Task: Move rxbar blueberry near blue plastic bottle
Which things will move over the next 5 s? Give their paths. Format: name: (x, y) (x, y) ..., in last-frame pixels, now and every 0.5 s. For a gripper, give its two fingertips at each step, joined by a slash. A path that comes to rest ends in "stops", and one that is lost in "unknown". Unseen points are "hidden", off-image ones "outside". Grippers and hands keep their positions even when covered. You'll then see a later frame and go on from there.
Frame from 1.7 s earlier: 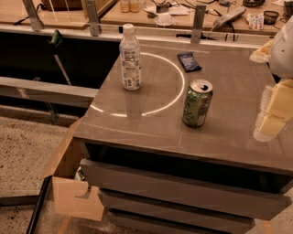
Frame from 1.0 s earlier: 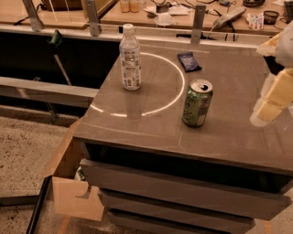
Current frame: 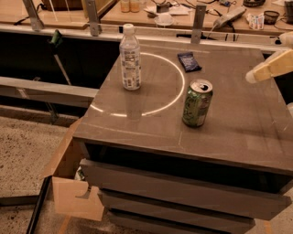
robot gripper: (249, 79)/(254, 74) (241, 73)/(247, 69) (227, 72)/(232, 68) (209, 72)/(214, 68) (197, 73)/(202, 69) (187, 74)/(193, 70) (180, 74)/(186, 70) (175, 72)/(182, 68) (175, 70)/(183, 67) (176, 69)/(185, 65) (178, 67)/(188, 64)

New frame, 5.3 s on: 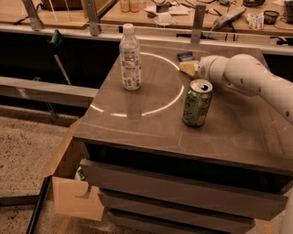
dark blue rxbar blueberry: (189, 62) (184, 61) (185, 59) (177, 55) (180, 46) (183, 43) (183, 54) (174, 58) (166, 63) (159, 67) (155, 70)
robot gripper: (180, 66)/(191, 62) (181, 64)/(189, 59) (182, 62)/(190, 56) (177, 59)/(184, 53) (182, 50)/(187, 44) (187, 47)/(191, 39) (190, 56)/(192, 48) (182, 60)/(184, 52) (174, 65)/(176, 56) (166, 69)/(169, 60) (162, 72)/(164, 63)

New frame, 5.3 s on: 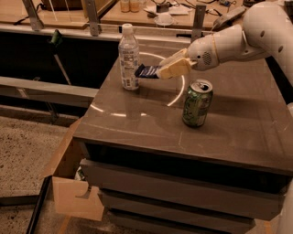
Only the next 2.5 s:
dark blue rxbar blueberry: (152, 72) (157, 87) (160, 92) stops
robot gripper: (158, 74)/(161, 65) (154, 80)/(158, 68) (156, 86)/(162, 67) (162, 87)/(170, 64) (173, 75)/(180, 62) (181, 67)/(187, 61)

